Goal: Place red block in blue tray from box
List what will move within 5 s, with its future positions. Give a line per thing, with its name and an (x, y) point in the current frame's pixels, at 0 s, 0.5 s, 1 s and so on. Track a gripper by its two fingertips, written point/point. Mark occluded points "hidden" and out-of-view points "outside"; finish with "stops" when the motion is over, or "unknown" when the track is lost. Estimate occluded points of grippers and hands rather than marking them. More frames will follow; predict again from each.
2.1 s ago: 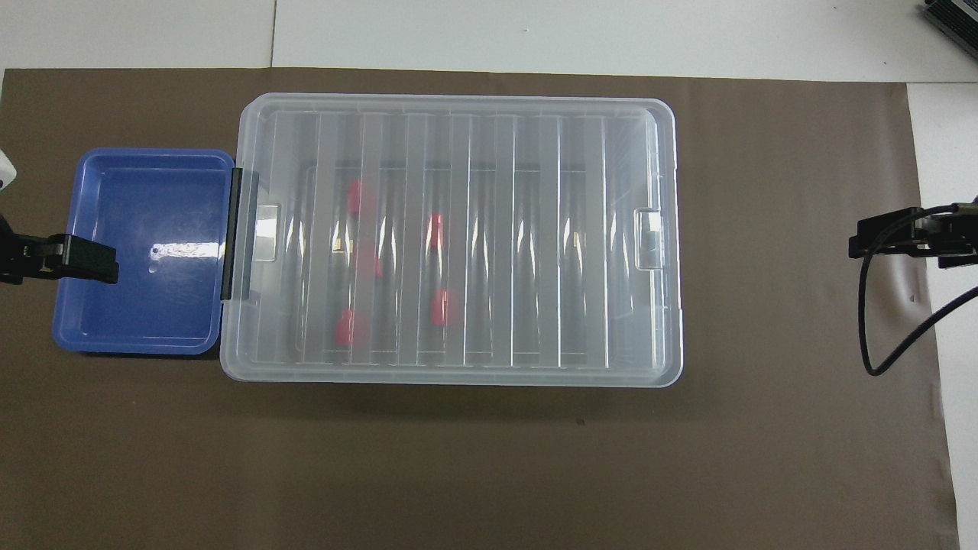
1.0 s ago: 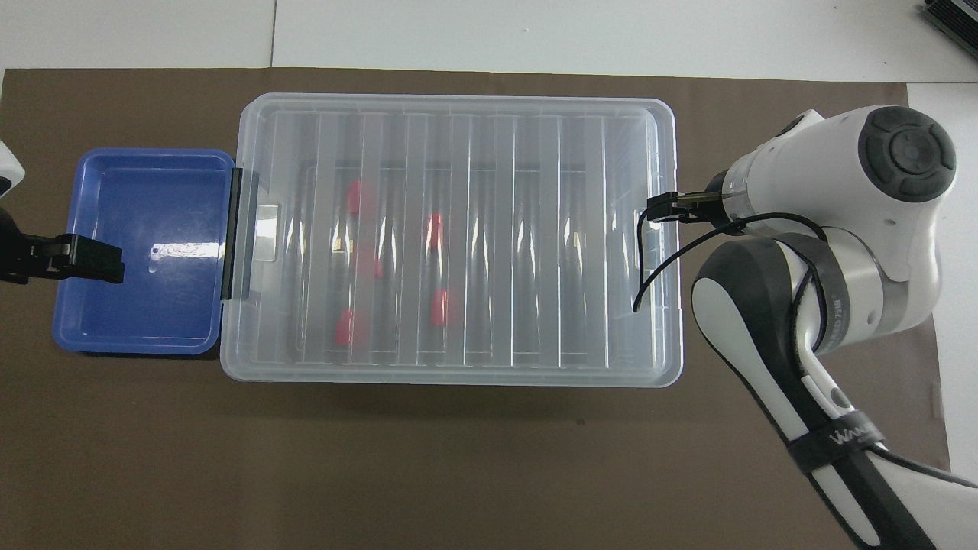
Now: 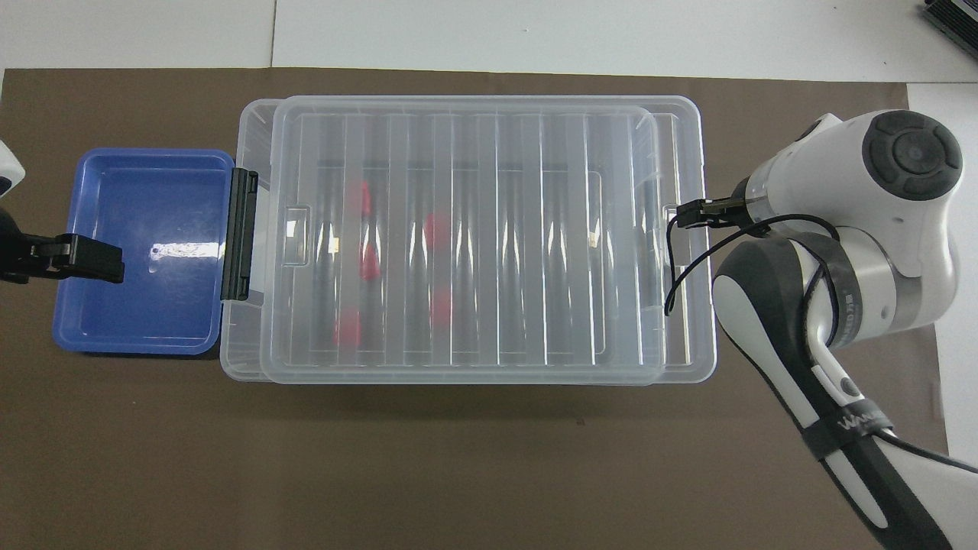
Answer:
clear ribbed plastic lid: (489, 240) (534, 240) (572, 240) (600, 241) (616, 241) stops
robot's left gripper: (113, 271)/(22, 273) (115, 271)/(25, 272) (122, 271)/(32, 271) (132, 248)/(44, 256) (217, 210)/(137, 234) (337, 206)/(273, 227) (355, 222)/(296, 239) (382, 230)/(329, 245) (381, 230)/(328, 245) (384, 241)/(332, 255) (391, 250)/(345, 264)
robot's right gripper: (754, 216)/(690, 219) (803, 218)/(737, 219) (842, 224)/(775, 221) (869, 232)/(801, 225) (888, 234)/(818, 227) (911, 226)/(838, 214) (957, 265)/(874, 250) (956, 274)/(872, 259) (956, 274)/(871, 259) (953, 266)/(869, 255) (952, 265)/(868, 256)

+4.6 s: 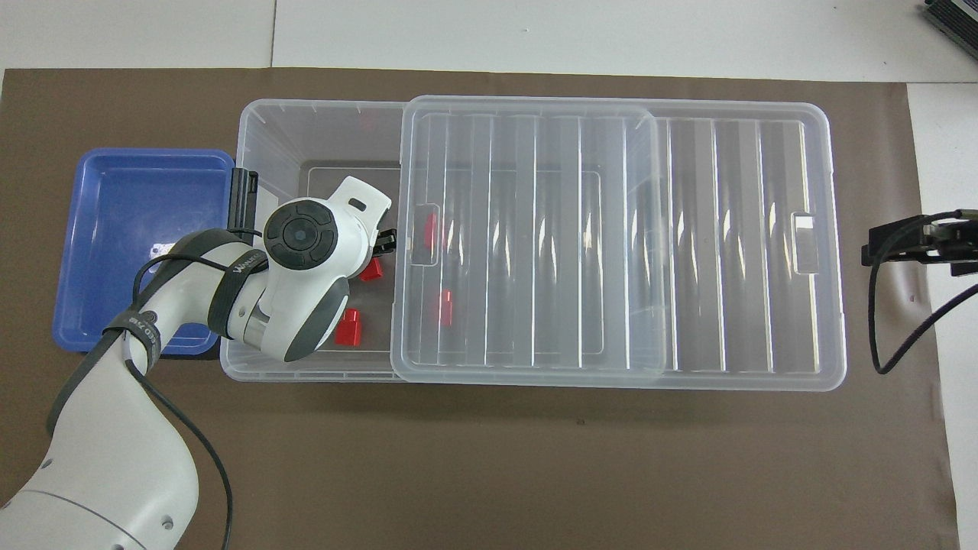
clear ribbed plastic lid: (616, 241) (616, 241) (616, 241) (616, 241) (616, 241) (616, 241) (616, 241) (616, 241) (616, 241) (586, 240) (552, 240)
red block: (368, 264) (368, 264) (358, 258) (342, 244) (311, 234) (206, 220) (123, 208) (108, 208) (132, 222) (143, 237) (144, 241)
robot's left gripper: (384, 243)/(333, 257) (391, 251)/(345, 264) (373, 252)/(354, 258) (343, 227)/(324, 234) (320, 224)/(298, 232) (218, 207)/(190, 212) (137, 191)/(110, 191) (100, 206)/(75, 204) (144, 221)/(123, 219) (155, 235)/(134, 234) (153, 237)/(129, 236)
robot's right gripper: (952, 266)/(869, 256) (952, 265)/(868, 256) (952, 265)/(868, 256) (952, 265)/(868, 256) (952, 265)/(868, 256) (957, 251)/(876, 245) (933, 236)/(910, 237) (872, 236)/(871, 236) (844, 229)/(843, 229) (805, 222)/(805, 222) (768, 221)/(767, 221)

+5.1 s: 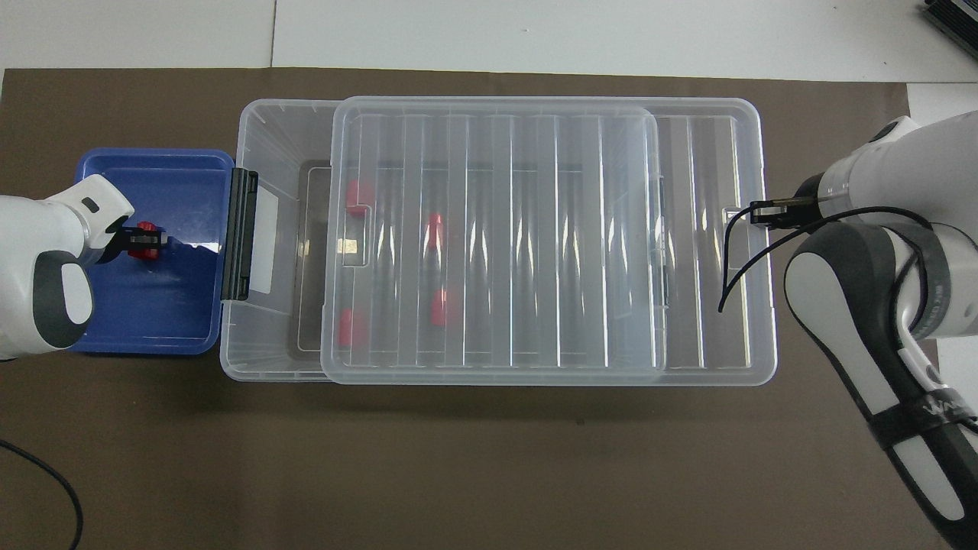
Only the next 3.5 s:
clear ribbed plastic lid: (547, 240) (510, 240) (490, 240) (481, 240) (475, 240) (471, 240) (461, 240) (460, 240)
robot's left gripper: (155, 237)/(127, 236) (154, 218)/(100, 215) (100, 217)/(26, 212) (101, 219)/(20, 219) (78, 250)/outside (79, 254)/outside (98, 253)/(9, 255) (98, 253)/(9, 255)
robot's right gripper: (765, 221)/(764, 221) (729, 222)/(728, 222) (700, 225)/(700, 225) (700, 225)/(699, 225) (696, 226)/(696, 226) (690, 227)/(690, 227) (683, 228)/(683, 228) (744, 224)/(744, 224)

